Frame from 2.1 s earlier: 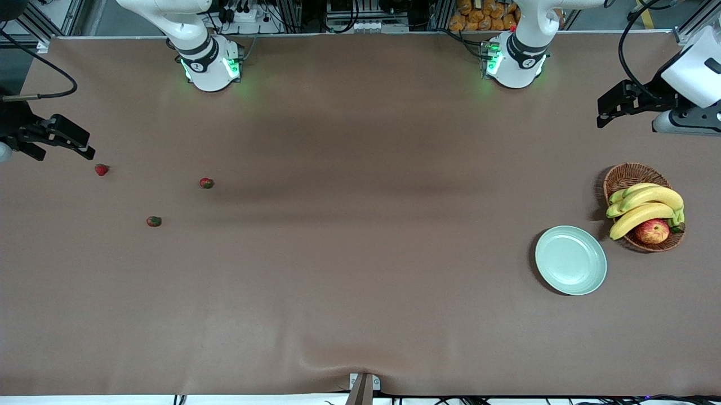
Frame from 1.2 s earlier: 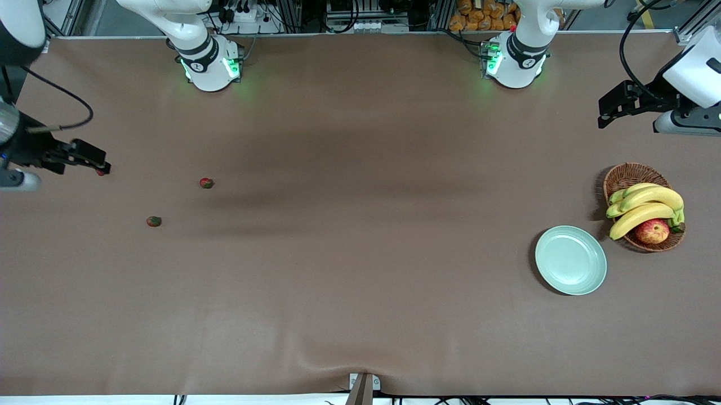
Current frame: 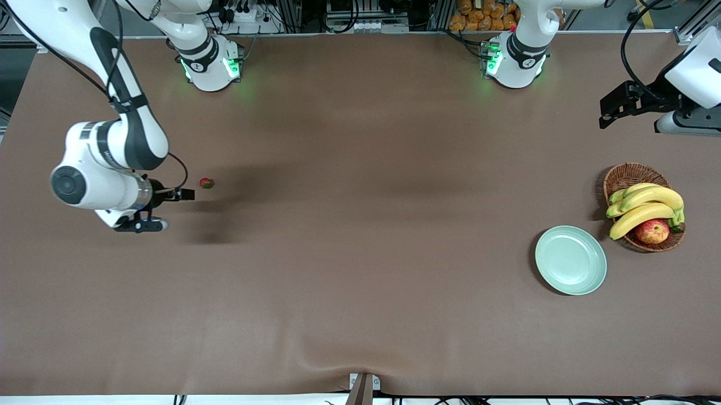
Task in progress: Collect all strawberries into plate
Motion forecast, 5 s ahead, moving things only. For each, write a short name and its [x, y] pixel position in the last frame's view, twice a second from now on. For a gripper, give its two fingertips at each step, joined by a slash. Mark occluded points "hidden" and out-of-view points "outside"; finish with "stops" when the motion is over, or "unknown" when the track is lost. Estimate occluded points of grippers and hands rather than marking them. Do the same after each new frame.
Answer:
strawberry: [206, 182] [206, 182] hidden hidden hidden hidden [373, 202] [409, 201] hidden [411, 205] [411, 205]
robot's right gripper: [163, 197]/[192, 196] [181, 187]/[208, 186] [196, 183]/[216, 182] [202, 179]/[211, 179] [224, 188]/[234, 190] [298, 184]/[307, 189] [375, 204]/[381, 212] [415, 199]/[420, 207] [410, 198]/[422, 215] [367, 209]/[383, 236] [298, 229]/[321, 252]

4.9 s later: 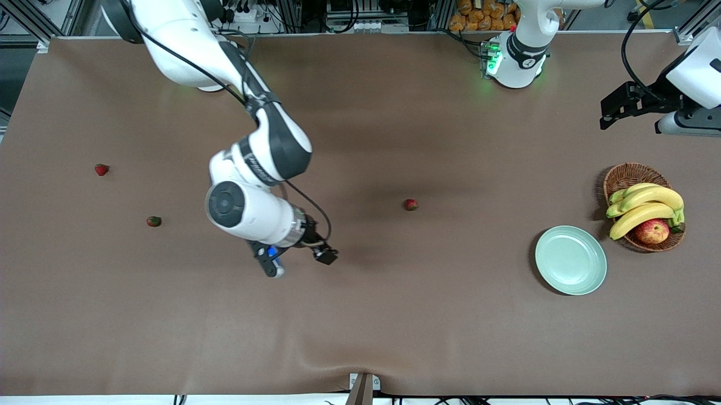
strawberry: [411, 205] [411, 205] [411, 205] [411, 205] hidden hidden hidden hidden hidden hidden [524, 245]
robot's left gripper: [602, 127]/[653, 130] [565, 134]/[612, 141] [457, 162]/[496, 169] [418, 178]/[451, 177] [406, 192]/[435, 183] [399, 205]/[424, 192] [399, 207]/[423, 195] [403, 207]/[419, 198] [407, 207]/[415, 202] [431, 225]/[439, 219] [521, 251]/[527, 243]
robot's right gripper: [317, 226]/[336, 253] [221, 248]/[251, 261] [157, 233]/[190, 237] [113, 211]/[144, 213] [134, 211]/[162, 212] [131, 215]/[160, 216] [143, 217]/[161, 218] [151, 218]/[160, 218] [161, 212]/[170, 213] [187, 204]/[195, 207] [246, 197]/[254, 202]

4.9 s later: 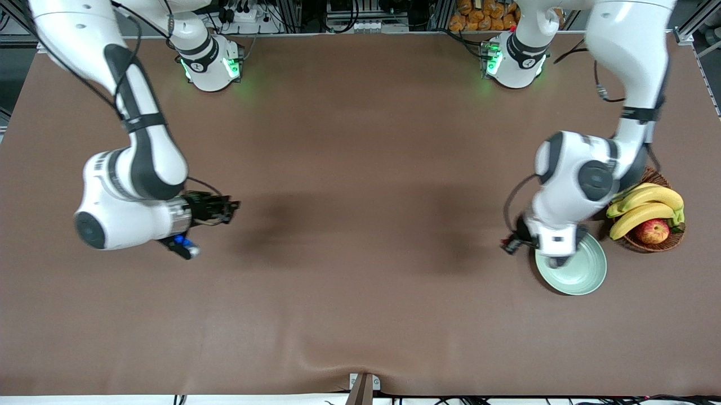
strawberry: [508, 244] [568, 248] [588, 253] hidden [589, 276] stops
robot's left gripper: [502, 248]/[508, 240] [567, 252]/[573, 245] [584, 255]/[591, 249] [584, 261]/[600, 250] [555, 263]/[582, 251] [507, 248]/[535, 239] [437, 222]/[465, 213] [413, 211]/[437, 196] [414, 227]/[431, 205] [411, 234]/[425, 210] [411, 230]/[421, 213]
robot's right gripper: [228, 200]/[236, 204] [299, 196]/[306, 202] [362, 199]/[366, 207] [397, 198]/[401, 205] [402, 193]/[411, 210] [373, 207]/[387, 231] [305, 229]/[327, 250] [205, 242]/[234, 251] [114, 231]/[146, 231] [73, 197]/[103, 194] [68, 165]/[95, 162]

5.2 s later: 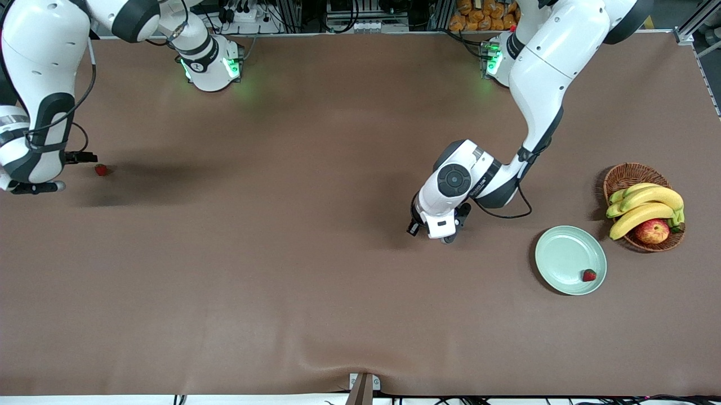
strawberry: [101, 170] [101, 170] [106, 171] [106, 175] [107, 179] [105, 180] hidden hidden hidden [176, 220] [240, 220]
robot's left gripper: [412, 228]/[419, 216] [425, 239]/[431, 231] [487, 264]/[493, 257] [546, 267]/[554, 261] [564, 262]/[575, 259] [561, 260]/[582, 256] [563, 263]/[594, 259] [559, 261]/[590, 257] [544, 260]/[575, 255] [539, 257]/[570, 251] [537, 256]/[568, 249]
robot's right gripper: [68, 160]/[96, 158] [88, 164]/[114, 162] [105, 166]/[117, 165] [113, 173]/[116, 172] [110, 178]/[121, 177] [94, 180]/[113, 177] [91, 182]/[110, 179] [100, 179]/[108, 177] [105, 194]/[113, 192] [158, 218]/[167, 218] [238, 219]/[246, 223]

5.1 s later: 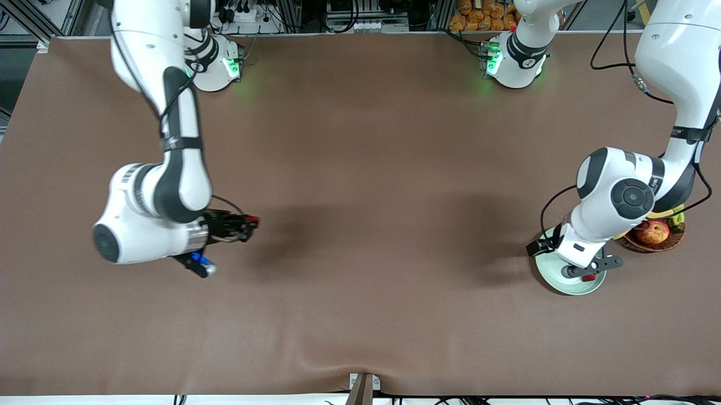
strawberry: [252, 220] [332, 219] [377, 216] hidden [399, 205] [399, 205] hidden hidden hidden hidden hidden
robot's left gripper: [534, 254]/[565, 246] [526, 250]/[557, 242] [532, 253]/[564, 244] [534, 254]/[565, 244] [529, 252]/[560, 243] [471, 240]/[502, 231] [398, 215]/[426, 205] [377, 221]/[399, 204] [385, 223]/[403, 202] [390, 218]/[406, 197] [391, 213]/[407, 192]
robot's right gripper: [250, 218]/[259, 223] [338, 219]/[345, 226] [384, 207]/[390, 214] [390, 190]/[404, 204] [354, 204]/[374, 226] [286, 221]/[310, 240] [226, 219]/[254, 232] [208, 224]/[236, 234] [168, 226]/[196, 233] [109, 202]/[145, 204] [86, 155]/[125, 156]

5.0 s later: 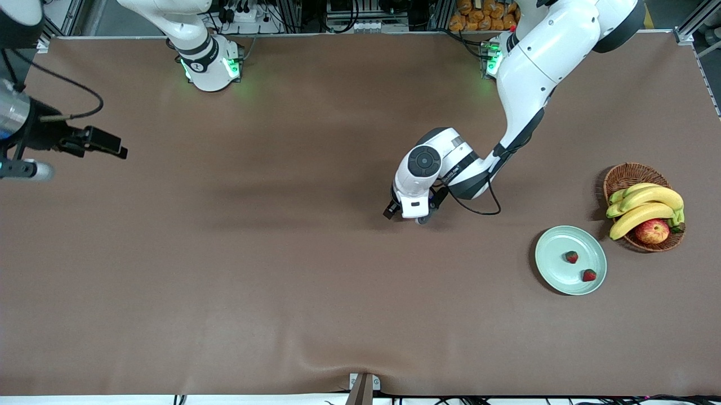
strawberry: hidden hidden hidden hidden [528, 254] [554, 261] stops
robot's left gripper: [391, 213]/[407, 192] [392, 211]/[405, 193] [399, 208]/[405, 201] [461, 238]/[467, 230] [523, 257]/[529, 249] [556, 267]/[564, 261] [554, 264]/[566, 257] [568, 263]/[599, 253] [563, 232]/[600, 225] [582, 169]/[624, 167] [583, 132]/[628, 133]
robot's right gripper: [86, 154]/[125, 155] [77, 150]/[118, 152] [62, 153]/[105, 155] [61, 150]/[104, 152] [53, 152]/[100, 155] stops

